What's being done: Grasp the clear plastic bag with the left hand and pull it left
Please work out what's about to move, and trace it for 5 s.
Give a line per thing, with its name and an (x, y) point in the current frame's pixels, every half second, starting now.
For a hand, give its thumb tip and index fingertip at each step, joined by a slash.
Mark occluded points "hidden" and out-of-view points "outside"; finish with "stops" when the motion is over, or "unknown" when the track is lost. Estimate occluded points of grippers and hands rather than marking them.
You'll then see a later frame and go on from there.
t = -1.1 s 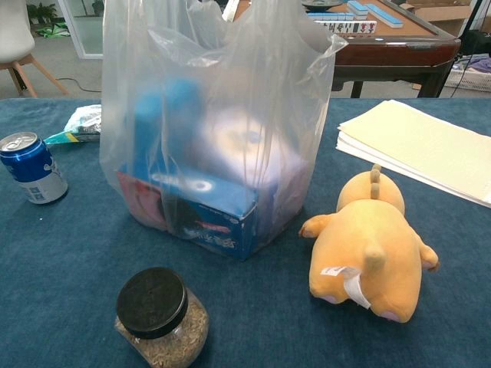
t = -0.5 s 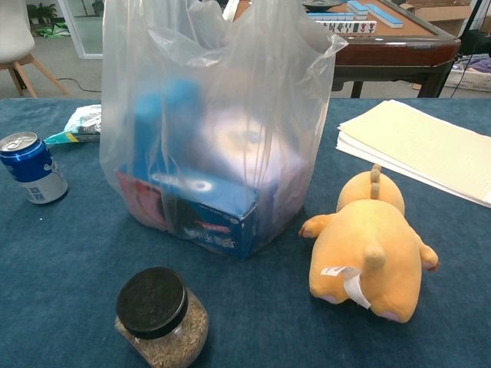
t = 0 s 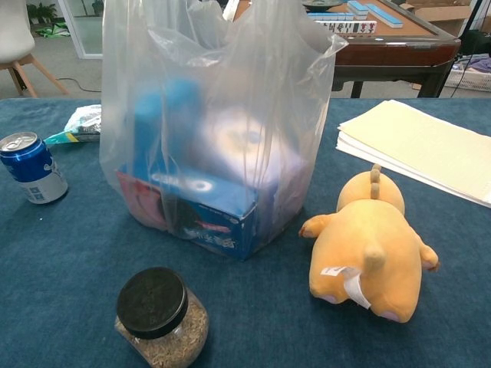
clear plastic bag with boxes: (218, 125) (218, 125) (218, 125) (221, 127) (223, 135) (229, 136) (237, 140) (244, 143) (247, 142) (233, 132) (199, 107)
orange plush dinosaur: (368, 247) (368, 247) (368, 247) (368, 247) (368, 247) (368, 247) (368, 247) (373, 248) (384, 251) (396, 254) (355, 256)
black robot hand: outside outside (149, 8)/(198, 6) (161, 4)/(206, 12) (247, 2)/(288, 24) (265, 2)/(306, 22) (265, 0)/(301, 16) outside outside outside outside

